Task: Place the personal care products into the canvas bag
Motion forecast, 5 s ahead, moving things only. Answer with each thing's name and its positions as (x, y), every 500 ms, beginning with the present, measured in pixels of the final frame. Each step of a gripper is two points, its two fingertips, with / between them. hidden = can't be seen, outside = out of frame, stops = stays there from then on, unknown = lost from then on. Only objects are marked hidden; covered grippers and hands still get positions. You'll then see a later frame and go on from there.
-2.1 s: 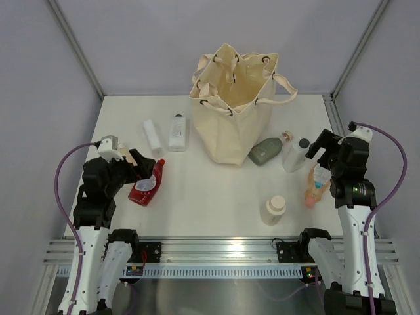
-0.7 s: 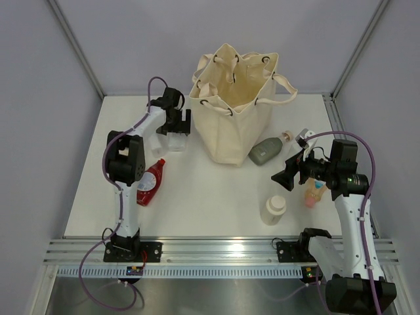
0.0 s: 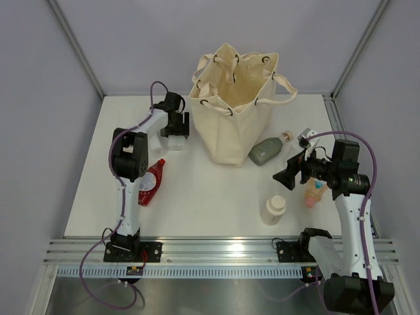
white bottle with black cap: (177, 132) (166, 106) (194, 48) (220, 76) (241, 100) hidden hidden hidden hidden hidden hidden
white bottle with black cap: (296, 156) (296, 156) (296, 156) (296, 156) (296, 156) (296, 156) (296, 156) (296, 156) (296, 154) (297, 151) (301, 128)
robot's left gripper: (170, 137)/(185, 136) (158, 117)/(174, 114) (189, 53)/(207, 54) (229, 89)/(245, 92) (229, 89)/(248, 94) (216, 62)/(238, 67) (146, 118)/(171, 127) (153, 169)/(173, 173) (155, 174)/(175, 176) stops
robot's right gripper: (274, 176)/(287, 161) (275, 175)/(289, 161) (275, 175)/(289, 160) (275, 176)/(288, 162) (274, 176)/(288, 162) (281, 168)/(297, 154) (297, 153)/(319, 145) (295, 149)/(315, 141) (293, 152)/(311, 145) (293, 150)/(309, 145) (297, 136)/(316, 130)

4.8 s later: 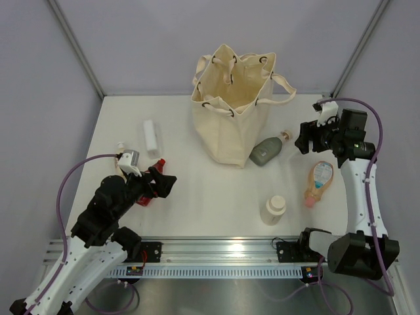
white bottle with black cap: (299, 147) (307, 88) (248, 79) (238, 94) (234, 98) hidden hidden hidden hidden hidden hidden
white bottle with black cap: (151, 138) (151, 138) (151, 138) (151, 138) (151, 138) (151, 138) (151, 139) (150, 142) (156, 113) (207, 79) (235, 87)
robot's left gripper: (156, 175)/(175, 177) (157, 174)/(176, 176) (157, 175)/(177, 176) (157, 176)/(177, 175) (151, 176)/(172, 173) (137, 155)/(158, 147) (145, 138)/(163, 133) (146, 144)/(156, 142) (153, 117)/(163, 115) (201, 56)/(211, 56) (228, 93)/(237, 94)
robot's right gripper: (296, 142)/(315, 137) (305, 85)/(327, 75) (233, 58)/(248, 46) (240, 88)/(257, 79) (233, 81)/(252, 67) (288, 100)/(313, 78) (271, 166)/(286, 155) (273, 164)/(287, 152) (277, 163)/(292, 150) stops

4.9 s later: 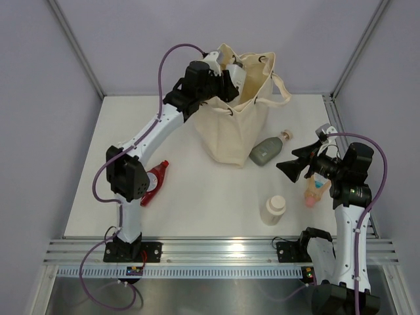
white bottle with black cap: (234, 85) (239, 105) (240, 108) (240, 108) (240, 108) stops
grey-green pump bottle: (269, 149) (269, 149) (269, 149) (269, 149) (269, 149) (265, 145) (264, 144) (264, 144) (274, 150) (292, 158) (296, 160)
robot's left gripper: (228, 90)/(237, 91) (227, 91)/(245, 97) (217, 74)/(237, 81) (148, 134)/(170, 142) (148, 172)/(168, 174) (151, 173)/(171, 174) (148, 173)/(168, 175) (146, 176)/(166, 178) (146, 178)/(166, 179) (144, 178)/(164, 180) (144, 179)/(163, 181)
robot's right gripper: (278, 163)/(292, 151) (278, 163)/(292, 151) (283, 160)/(298, 150) (286, 140)/(302, 148) (271, 142)/(284, 155) (263, 138)/(276, 148) (268, 136)/(276, 140) (259, 138)/(276, 146) (261, 145)/(280, 150) (283, 157)/(304, 159) (286, 161)/(306, 160)

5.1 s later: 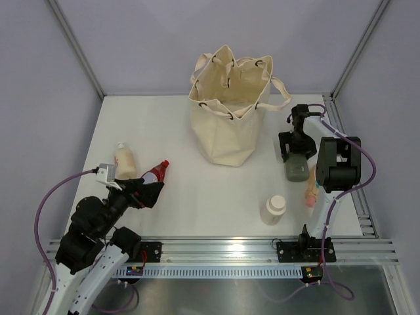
grey-green pump bottle: (296, 161) (298, 160) (303, 131) (312, 95) (264, 59) (243, 98) (243, 108) hidden hidden hidden hidden
red bottle: (148, 184) (148, 184) (148, 184) (148, 184) (148, 184) (148, 184) (148, 184) (148, 184) (148, 184) (146, 182) (159, 179)
robot's left gripper: (144, 179)/(162, 182) (143, 181)/(161, 183) (143, 181)/(161, 183) (146, 180)/(164, 182) (149, 178)/(167, 179) (148, 177)/(169, 176) (149, 180)/(172, 180) (146, 172)/(169, 173) (147, 171)/(169, 176) (150, 174)/(157, 175) (164, 167)/(171, 167)
robot's right gripper: (286, 162)/(306, 160) (288, 156)/(307, 158) (286, 149)/(304, 153) (300, 94)/(321, 94) (245, 58)/(263, 49) (233, 107)/(249, 98) (235, 103)/(249, 88) (229, 93)/(244, 79) (272, 124)/(285, 106) (269, 157)/(279, 144) (273, 160)/(285, 146)

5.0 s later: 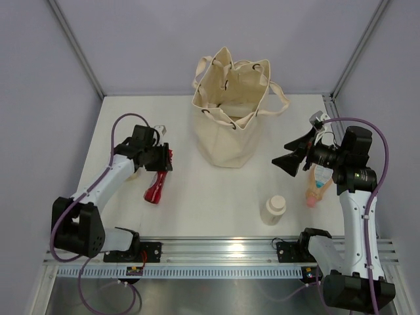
red bottle: (158, 179) (169, 169) (189, 98) (215, 80) (227, 110) hidden hidden hidden hidden hidden hidden
peach bottle with pink cap: (320, 182) (320, 182) (320, 182) (320, 182) (320, 182) (320, 182) (320, 182) (320, 180) (319, 179) (308, 170) (308, 170)
robot's left gripper: (164, 168)/(171, 168) (171, 157)/(177, 156) (184, 93)/(189, 93) (219, 53)/(225, 51) (225, 78)/(243, 76) (174, 85)/(197, 92) (160, 161)/(181, 168) (164, 161)/(184, 168) (164, 162)/(184, 168) (162, 163)/(181, 168) (157, 168)/(177, 172)
robot's right gripper: (273, 160)/(284, 145) (274, 158)/(286, 145) (274, 158)/(286, 145) (275, 166)/(288, 153) (287, 157)/(306, 150) (303, 156)/(326, 156) (310, 170)/(333, 175) (310, 175)/(332, 182) (309, 174)/(331, 181) (313, 152)/(313, 152) (296, 165)/(316, 171)

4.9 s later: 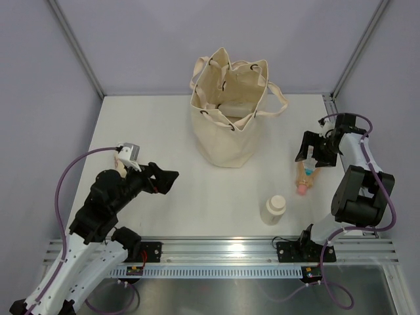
peach bottle with pink cap: (308, 169) (308, 170) (309, 168) (310, 164) (310, 162) (307, 156) (316, 124) (280, 78) (234, 81) (233, 95) (230, 111)
robot's left gripper: (158, 168)/(177, 172) (159, 170)/(178, 173) (160, 171)/(179, 175) (159, 173)/(178, 177) (158, 174)/(176, 179) (158, 175)/(177, 179) (160, 175)/(179, 178) (161, 175)/(180, 178) (159, 175)/(178, 177) (156, 175)/(176, 176) (140, 173)/(161, 165)
robot's right gripper: (296, 160)/(315, 165) (295, 176)/(315, 180) (298, 175)/(315, 179) (301, 172)/(316, 176) (303, 169)/(316, 173) (301, 162)/(312, 167) (307, 139)/(318, 143) (285, 89)/(299, 85) (226, 95)/(238, 87) (233, 108)/(247, 101) (241, 87)/(260, 71)

